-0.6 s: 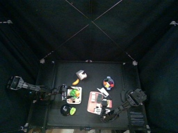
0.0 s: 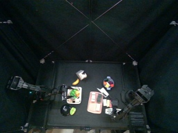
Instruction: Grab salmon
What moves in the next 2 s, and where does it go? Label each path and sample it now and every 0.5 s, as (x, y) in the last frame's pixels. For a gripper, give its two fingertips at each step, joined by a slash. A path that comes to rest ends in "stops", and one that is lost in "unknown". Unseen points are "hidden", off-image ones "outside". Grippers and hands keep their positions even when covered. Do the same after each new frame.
right gripper: (113, 109)/(113, 112) (113, 108)/(114, 111) (113, 107)/(114, 111) (112, 106)/(114, 112) (112, 106)/(113, 112)

